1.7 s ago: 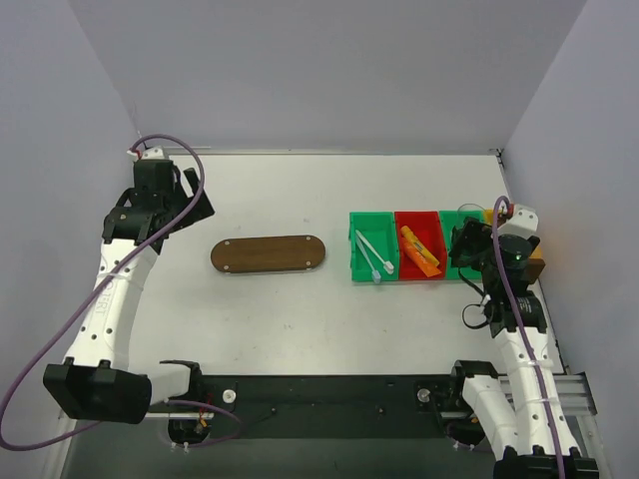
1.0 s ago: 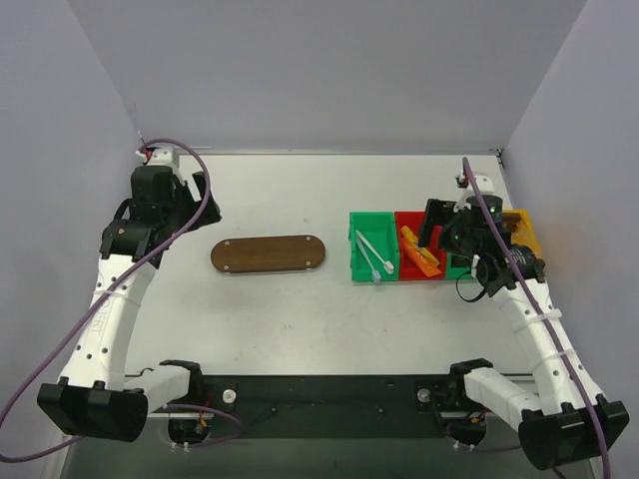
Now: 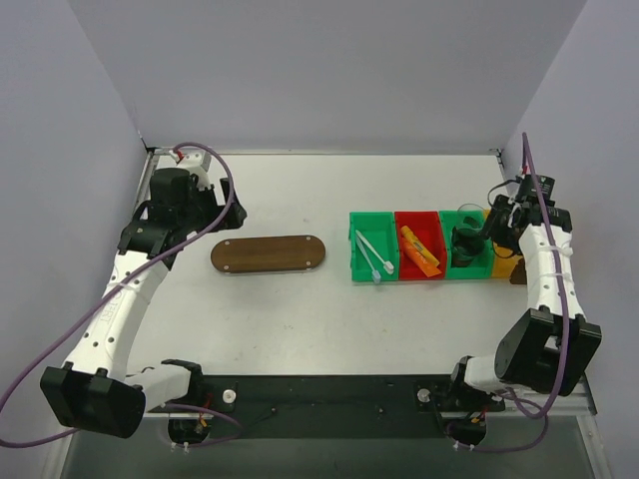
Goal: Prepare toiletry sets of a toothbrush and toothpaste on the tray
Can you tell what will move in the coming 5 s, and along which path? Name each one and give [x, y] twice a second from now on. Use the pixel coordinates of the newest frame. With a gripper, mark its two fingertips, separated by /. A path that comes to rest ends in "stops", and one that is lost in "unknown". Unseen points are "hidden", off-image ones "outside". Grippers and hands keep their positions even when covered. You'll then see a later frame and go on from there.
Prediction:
clear cup with brown band: [464, 247] [464, 247] [464, 247] [465, 247] [471, 238] [447, 233] [381, 219] [328, 205] [319, 213] [312, 223] [311, 236]
robot's left gripper: [213, 215]/[244, 212] [220, 213]/[251, 211] [223, 213]/[253, 212] [225, 210]/[254, 209] [229, 209]/[257, 209] [247, 204]/[275, 205] [292, 200]/[319, 202] [296, 213]/[316, 214] [300, 221]/[311, 222] [297, 222]/[297, 222] [297, 239]/[297, 239]
robot's right gripper: [482, 237]/[498, 243] [477, 246]/[486, 249] [479, 247]/[483, 247] [481, 245]/[484, 246] [489, 235]/[493, 236] [463, 230]/[467, 231] [375, 220]/[379, 220] [339, 204]/[343, 205] [330, 212]/[334, 213] [323, 217]/[327, 217] [321, 227]/[335, 224]

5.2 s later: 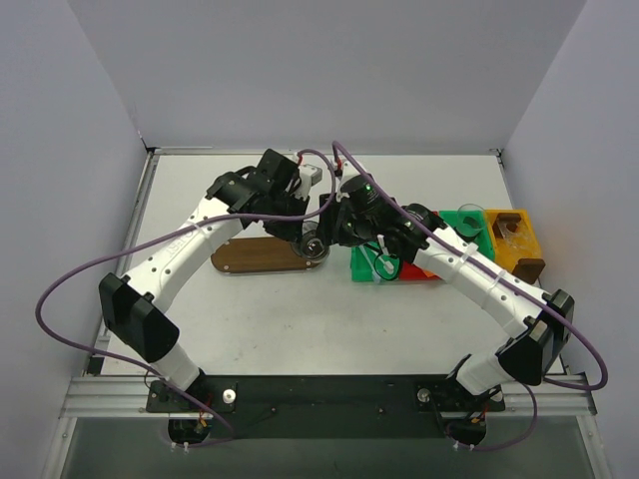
clear cup with brown band: [313, 242] [311, 244] [312, 247] [313, 245] [311, 231] [312, 224] [295, 218] [263, 225] [233, 236] [217, 239] [215, 245]
robot's left gripper: [299, 240]/[299, 240] [299, 240]/[299, 240] [296, 239]/[304, 241] [293, 229]/[314, 231] [289, 230]/[310, 230] [300, 232]/[307, 231] [290, 228]/[290, 228] [251, 224]/[251, 224] [216, 242]/[216, 242] [201, 241]/[201, 241] [202, 246]/[202, 246]
robot's right gripper: [317, 234]/[332, 230] [315, 239]/[327, 236] [321, 240]/[326, 239] [326, 239]/[330, 239] [328, 231]/[332, 231] [326, 223]/[330, 224] [309, 218]/[327, 220] [360, 208]/[382, 213] [378, 214]/[399, 219] stops

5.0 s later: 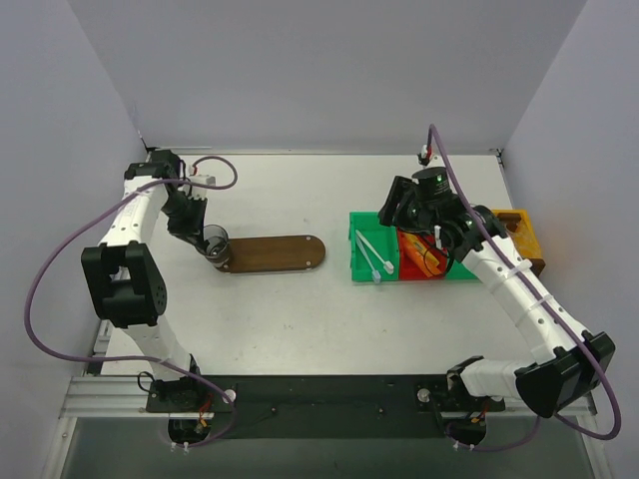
robot's left gripper: [202, 246]/[202, 246] [199, 243]/[199, 243] [199, 244]/[199, 244] [200, 244]/[200, 244] [200, 244]/[200, 244] [198, 242]/[203, 243] [194, 242]/[206, 243] [191, 239]/[207, 240] [185, 225]/[202, 228] [183, 214]/[201, 219] [243, 185]/[261, 191]
robot's right gripper: [381, 215]/[402, 220] [377, 214]/[399, 219] [376, 213]/[398, 219] [375, 213]/[398, 219] [375, 213]/[399, 219] [374, 213]/[399, 219] [374, 213]/[399, 219] [374, 213]/[399, 219] [377, 212]/[402, 219] [422, 207]/[448, 216] [500, 217]/[521, 233]

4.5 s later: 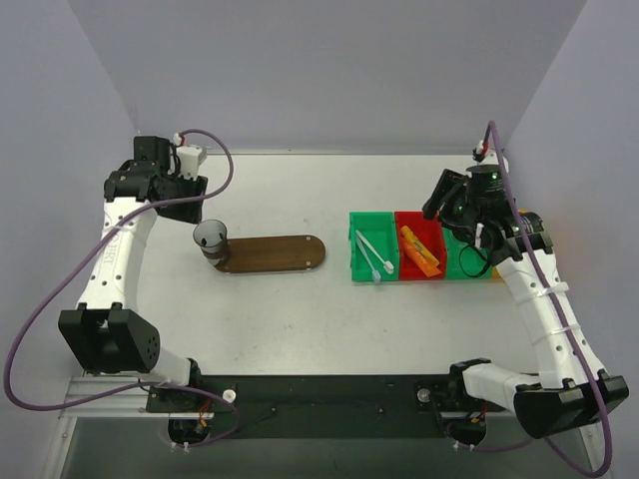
clear rack with wooden ends: hidden hidden hidden [518, 245] [518, 245] [518, 245] [518, 245] [518, 244] [518, 243] [520, 239] [532, 227]
robot's left gripper: [183, 214]/[201, 218] [244, 184]/[262, 191] [243, 177]/[262, 184] [245, 181]/[263, 188] [242, 181]/[260, 187] [241, 182]/[259, 188] [240, 182]/[258, 189] [239, 182]/[258, 189] [238, 181]/[257, 188] [236, 179]/[254, 187] [234, 176]/[253, 184]
robot's right gripper: [426, 208]/[451, 217] [503, 217]/[523, 234] [517, 215]/[527, 226] [513, 226]/[522, 236] [514, 228]/[522, 238] [514, 232]/[522, 240] [514, 233]/[520, 241] [514, 234]/[518, 239] [514, 234]/[517, 238] [516, 232]/[520, 237] [533, 221]/[536, 226]

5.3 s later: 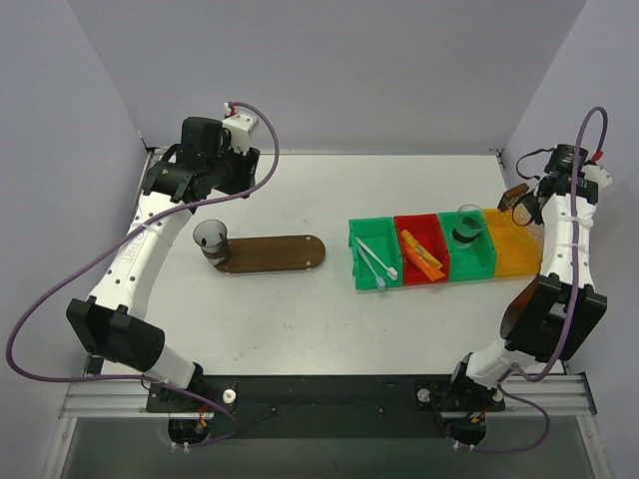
clear rack with wooden ends: [535, 220] [505, 215] [454, 212] [394, 210] [348, 216] [311, 222] [301, 234] [294, 243] stops
robot's left gripper: [235, 176]/[254, 184] [240, 177]/[259, 184] [242, 180]/[262, 184] [218, 180]/[238, 178] [208, 180]/[229, 177] [209, 180]/[230, 177] [206, 183]/[228, 180] stops
robot's right gripper: [533, 213]/[536, 217] [508, 203]/[512, 207] [461, 194]/[466, 197] [383, 200]/[388, 202] [328, 208]/[333, 209] [297, 219]/[303, 220] [287, 229]/[292, 229] [283, 238]/[289, 238] [282, 237]/[287, 237] [280, 239]/[286, 239] [276, 235]/[288, 235]

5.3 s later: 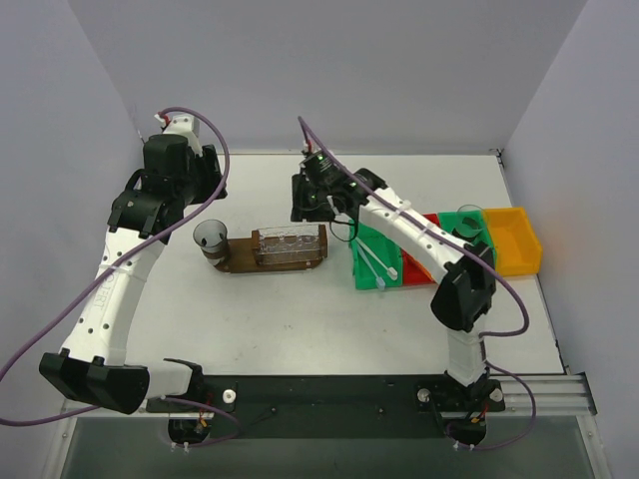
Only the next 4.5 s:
clear rack with wooden ends: [290, 245] [290, 245] [290, 245] [290, 245] [288, 245] [283, 246] [278, 246] [270, 246] [267, 246] [265, 246]
robot's right gripper: [294, 219]/[310, 218] [324, 231]/[341, 232] [317, 238]/[330, 239] [317, 235]/[327, 236] [317, 237]/[325, 237] [312, 241]/[320, 242] [306, 241]/[315, 242] [299, 241]/[307, 242] [297, 241]/[306, 242] [294, 241]/[302, 242]

